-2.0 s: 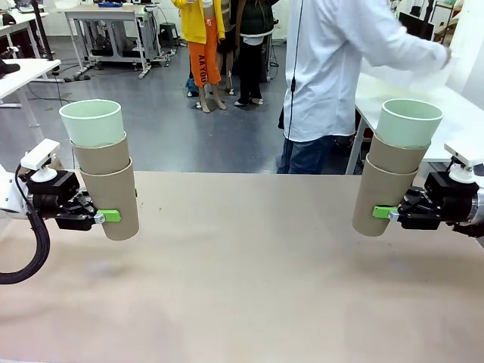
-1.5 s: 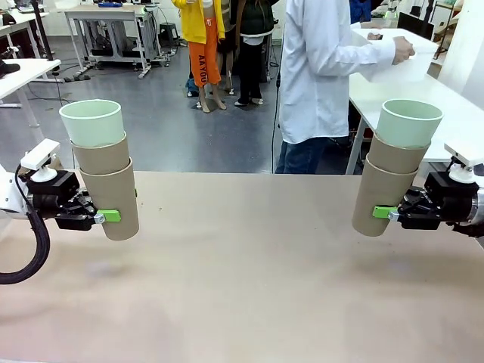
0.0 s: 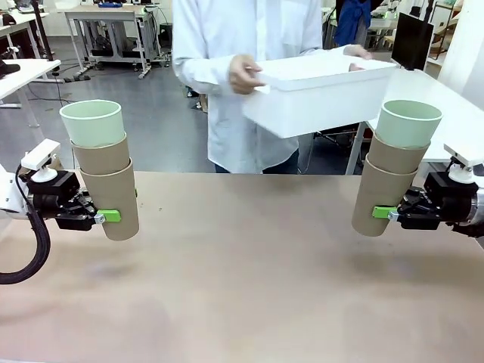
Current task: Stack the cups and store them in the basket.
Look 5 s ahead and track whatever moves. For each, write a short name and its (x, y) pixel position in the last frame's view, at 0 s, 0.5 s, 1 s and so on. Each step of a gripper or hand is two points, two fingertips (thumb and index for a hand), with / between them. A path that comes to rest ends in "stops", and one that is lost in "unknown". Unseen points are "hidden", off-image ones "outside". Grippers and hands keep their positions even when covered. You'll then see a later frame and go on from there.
stack of brown and green cups: (104, 168) (104, 168) (104, 168) (104, 168) (104, 168) (104, 168) (104, 168) (104, 168) (104, 168) (84, 148) (71, 110)
white plastic basket: (318, 95) (274, 107) (258, 126) (247, 190) (245, 213) (249, 216) (247, 215) (246, 212) (246, 209) (241, 210) (237, 210)
hand on the left: (261, 70)/(265, 84) (207, 77)/(210, 90) (185, 93)/(186, 108) (169, 153)/(170, 164) (169, 170)/(167, 183) (170, 173)/(168, 187) (163, 176)/(165, 185) (160, 186)/(165, 193) (158, 197)/(167, 202) (155, 201)/(165, 205) (151, 202)/(162, 204)
hand on the right: (369, 58)/(355, 68) (340, 76)/(330, 86) (332, 101)/(323, 112) (329, 165)/(323, 180) (334, 191)/(328, 208) (338, 194)/(331, 211) (337, 191)/(331, 209) (335, 177)/(333, 195) (331, 166)/(334, 182) (326, 168)/(331, 183) (322, 168)/(326, 182)
robot's left gripper: (121, 216)/(136, 193) (121, 216)/(136, 193) (121, 216)/(136, 193) (121, 216)/(136, 193) (121, 216)/(136, 193) (121, 216)/(136, 193) (121, 216)/(136, 193) (121, 216)/(136, 193) (121, 216)/(136, 193) (105, 201)/(123, 179) (71, 168)/(101, 148)

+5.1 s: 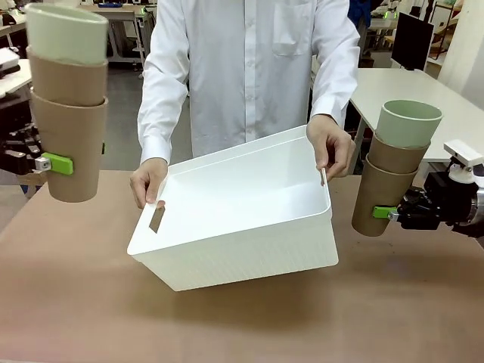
stack of brown and green cups: (69, 101) (175, 127) (233, 169) (245, 188) (247, 203) (251, 211) (253, 213) (240, 227) (234, 234) (229, 235) (226, 235)
white plastic basket: (236, 209) (239, 208) (241, 208) (242, 206) (241, 204) (242, 203) (243, 203) (244, 203) (243, 202) (240, 204) (239, 206)
hand on the left: (150, 202)/(161, 204) (153, 201)/(162, 203) (156, 200)/(165, 203) (157, 200)/(166, 202) (155, 199)/(165, 201) (155, 197)/(166, 199) (157, 196)/(167, 198) (160, 198)/(169, 199) (159, 196)/(167, 198) (156, 191)/(164, 194) (153, 183)/(160, 186)
hand on the right: (321, 167)/(325, 181) (323, 166)/(327, 181) (326, 167)/(330, 181) (326, 169)/(330, 182) (324, 168)/(328, 181) (324, 166)/(327, 179) (326, 167)/(330, 180) (327, 172)/(331, 183) (326, 171)/(330, 182) (327, 175)/(330, 185) (332, 181)/(332, 189)
robot's left gripper: (77, 167)/(107, 148) (167, 197)/(182, 172) (212, 212)/(215, 190) (221, 225)/(223, 204) (223, 240)/(224, 218) (228, 246)/(228, 223) (230, 251)/(230, 226) (231, 250)/(232, 224) (206, 234)/(212, 209) (149, 178)/(165, 155) (41, 146)/(71, 125)

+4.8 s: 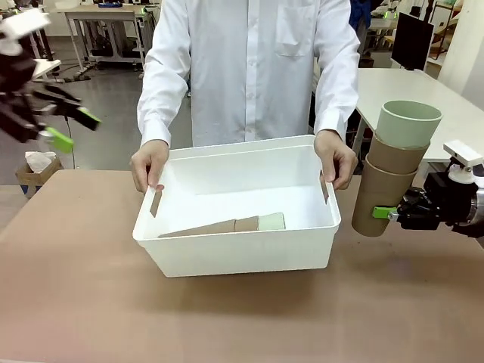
stack of brown and green cups: (225, 235) (227, 234) (228, 232) (227, 231) (251, 238) (260, 240) (263, 241) (266, 241) (269, 240) (275, 240) (280, 240)
stack of brown and green cups: (395, 166) (395, 166) (395, 166) (395, 166) (395, 166) (397, 138) (400, 103) (368, 84) (305, 113) (283, 149) (276, 171)
white plastic basket: (237, 206) (241, 206) (241, 206) (238, 203) (236, 204) (238, 205) (240, 205) (243, 205) (247, 204) (253, 204) (257, 205)
hand on the left: (153, 186)/(160, 188) (153, 178)/(160, 181) (152, 172)/(159, 176) (154, 156)/(158, 162) (158, 149)/(160, 155) (161, 148)/(162, 154) (164, 148)/(165, 154) (167, 147)/(168, 154) (171, 146)/(171, 152) (177, 147)/(177, 153) (180, 148)/(181, 154)
hand on the right: (330, 180)/(333, 188) (335, 183)/(331, 191) (337, 186)/(330, 193) (335, 199)/(324, 200) (334, 212)/(320, 208) (336, 215)/(322, 210) (339, 215)/(324, 211) (342, 215)/(327, 211) (345, 214)/(330, 210) (350, 213)/(335, 212) (355, 213)/(341, 213)
robot's left gripper: (79, 149)/(103, 127) (28, 148)/(60, 126) (35, 149)/(66, 127) stops
robot's right gripper: (361, 190)/(372, 210) (361, 190)/(372, 210) (361, 190)/(372, 210) (361, 190)/(372, 210) (361, 190)/(372, 210) (364, 187)/(375, 207) (392, 136)/(405, 152) (357, 123)/(357, 138) (310, 144)/(303, 160) (305, 169)/(298, 191) (301, 181)/(293, 205)

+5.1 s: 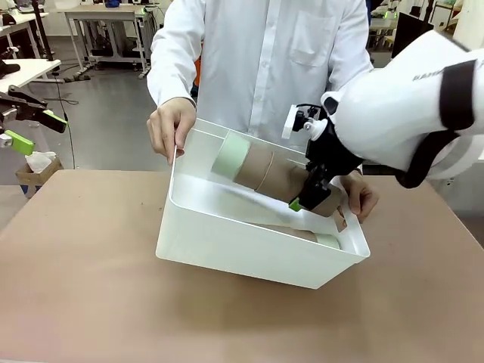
stack of brown and green cups: (281, 240) (283, 240) (277, 240) (277, 238) (280, 234) (278, 224) (275, 216) (273, 210) (271, 197) (270, 177) (264, 160)
stack of brown and green cups: (275, 175) (266, 197) (261, 200) (261, 202) (263, 202) (264, 198) (264, 193) (263, 188) (264, 177) (264, 161) (259, 145)
white plastic basket: (258, 205) (261, 206) (257, 206) (257, 204) (260, 201) (255, 196) (248, 192) (247, 188) (248, 177) (248, 160) (245, 144)
hand on the left: (180, 147)/(181, 154) (181, 150)/(182, 156) (179, 151)/(180, 157) (178, 152)/(179, 158) (177, 151)/(179, 157) (167, 153)/(172, 158) (159, 156)/(165, 160) (161, 153)/(167, 157) (164, 141)/(170, 146) (171, 124)/(176, 131) (173, 111)/(177, 118)
hand on the right: (355, 213)/(341, 213) (358, 212)/(345, 216) (353, 213)/(339, 213) (352, 210)/(338, 209) (353, 203)/(339, 204) (349, 185)/(338, 189) (344, 170)/(334, 175) (341, 165)/(332, 170) (339, 153)/(330, 160) (334, 135)/(326, 144) (322, 120)/(316, 129)
robot's right gripper: (298, 184)/(291, 208) (289, 201)/(282, 226) (279, 199)/(272, 225) (286, 187)/(282, 215) (315, 150)/(316, 177) (380, 103)/(387, 121) (451, 133)/(468, 155) (458, 142)/(474, 167) stops

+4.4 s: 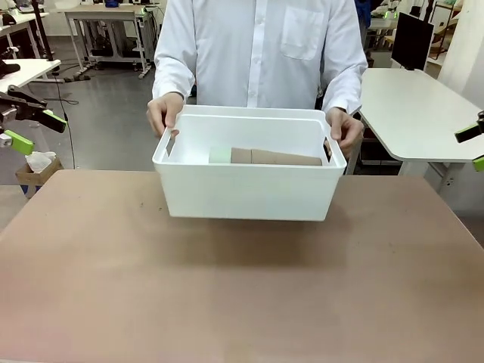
stack of brown and green cups: (271, 181) (265, 163) (260, 146) (257, 129) (291, 113) (330, 93) (353, 74) (377, 83) (400, 92) (419, 99) (419, 101)
stack of brown and green cups: (265, 164) (260, 148) (254, 132) (251, 118) (281, 105) (322, 86) (351, 67) (374, 75) (396, 83) (415, 90) (415, 91)
white plastic basket: (249, 163) (246, 147) (243, 132) (244, 117) (277, 105) (317, 86) (349, 66) (373, 75) (398, 84) (417, 91) (417, 92)
hand on the left: (170, 126)/(175, 133) (172, 113)/(177, 121) (174, 100)/(178, 108) (178, 87)/(181, 96) (222, 79)/(225, 88) (290, 71)/(289, 79) (350, 62)/(344, 67) (382, 71)/(378, 77) (413, 80)/(411, 87) (438, 88)/(438, 95) (428, 94)/(426, 101)
hand on the right: (336, 138)/(328, 147) (325, 123)/(318, 132) (314, 108)/(308, 117) (306, 93)/(301, 103) (326, 75)/(318, 85) (348, 54)/(340, 64) (360, 37)/(353, 46) (377, 46)/(370, 54) (393, 56)/(387, 62) (406, 62)/(400, 68) (405, 61)/(399, 66)

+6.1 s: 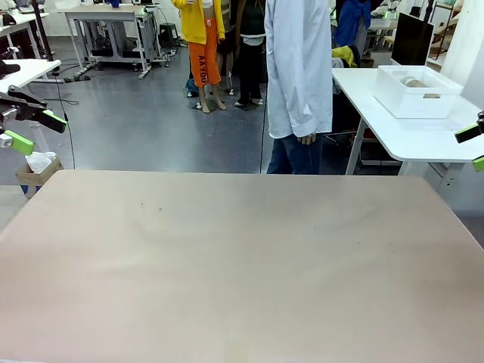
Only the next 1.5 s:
hand on the left: (314, 139)/(308, 144) (289, 144)/(284, 147) (291, 147)/(286, 150) (297, 143)/(292, 146)

